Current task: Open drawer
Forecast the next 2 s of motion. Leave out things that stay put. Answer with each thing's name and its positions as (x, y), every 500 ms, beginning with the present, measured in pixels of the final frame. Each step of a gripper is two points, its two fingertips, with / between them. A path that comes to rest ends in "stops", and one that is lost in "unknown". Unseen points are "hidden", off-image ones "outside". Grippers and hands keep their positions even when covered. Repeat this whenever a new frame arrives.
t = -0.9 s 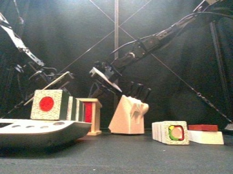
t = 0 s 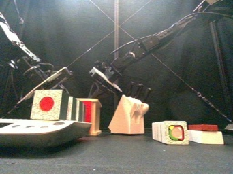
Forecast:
wooden drawer with red front: (82, 112) (79, 111) (76, 111) stops
robot's left gripper: (63, 121)/(76, 111) (56, 121)/(70, 110) (53, 119)/(67, 107) (53, 119)/(67, 107) (52, 120)/(71, 103)

